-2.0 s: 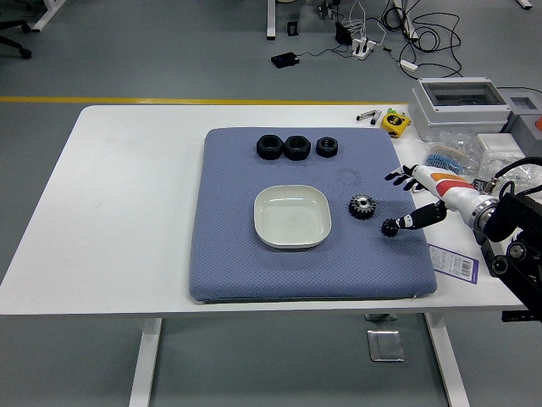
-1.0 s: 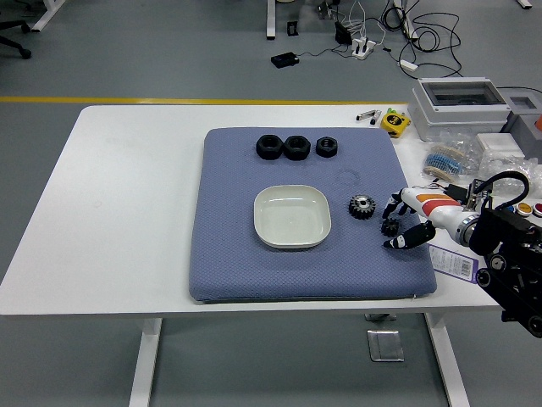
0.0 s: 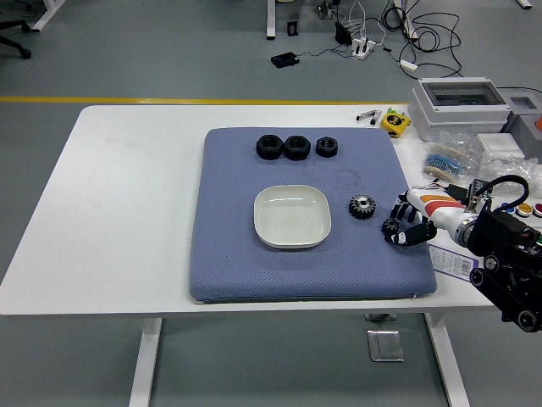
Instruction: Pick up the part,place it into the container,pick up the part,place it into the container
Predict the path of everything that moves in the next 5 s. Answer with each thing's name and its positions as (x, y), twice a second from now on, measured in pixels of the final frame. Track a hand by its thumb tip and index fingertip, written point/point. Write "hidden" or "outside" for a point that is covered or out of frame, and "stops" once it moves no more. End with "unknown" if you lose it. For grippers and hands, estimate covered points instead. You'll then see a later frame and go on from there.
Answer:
small black gear: (390, 227) (390, 227) (390, 227) (392, 227) (392, 229) (387, 226) (348, 212) (307, 214) (290, 217) stops
white and black robot hand: (385, 238)/(392, 218) (388, 236)/(393, 219) (387, 235)/(394, 219) (385, 235)/(397, 221) (382, 236)/(398, 224) (377, 232)/(394, 221) (337, 221)/(354, 206) (297, 223)/(313, 208) (292, 217)/(300, 198) (312, 205)/(318, 175) (344, 211)/(352, 177)

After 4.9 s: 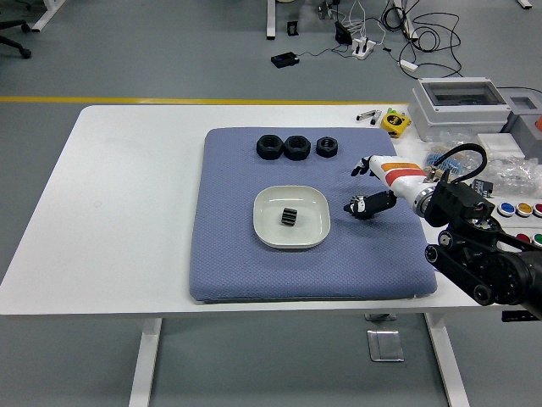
large metal gear: (362, 207) (362, 207) (363, 207) (365, 209) (365, 206) (357, 195) (324, 197) (307, 209) (312, 209) (310, 218) (307, 218)
white and black robot hand: (344, 209)/(351, 175) (346, 221)/(354, 184) (354, 220)/(362, 194) (359, 220)/(367, 199) (358, 217)/(366, 196) (349, 205)/(358, 183) (318, 210)/(323, 185) (303, 223)/(304, 196) (308, 222)/(309, 195) (306, 233)/(301, 181) (303, 206)/(305, 152)

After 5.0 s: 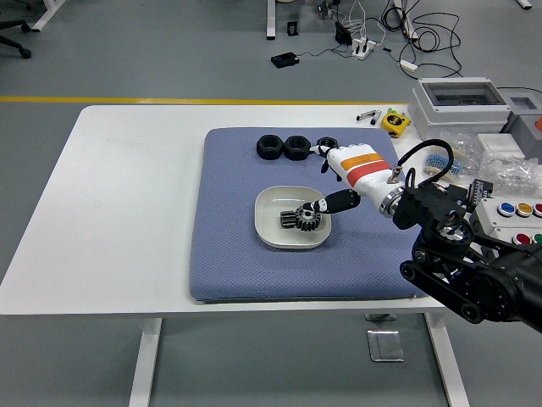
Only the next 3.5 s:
white and black robot hand: (303, 206)/(305, 152) (295, 185)/(305, 131) (337, 140)/(328, 120) (426, 115)/(398, 122) (456, 120)/(431, 129) (434, 151)/(433, 147) (445, 156)/(437, 157) (447, 162)/(437, 160)

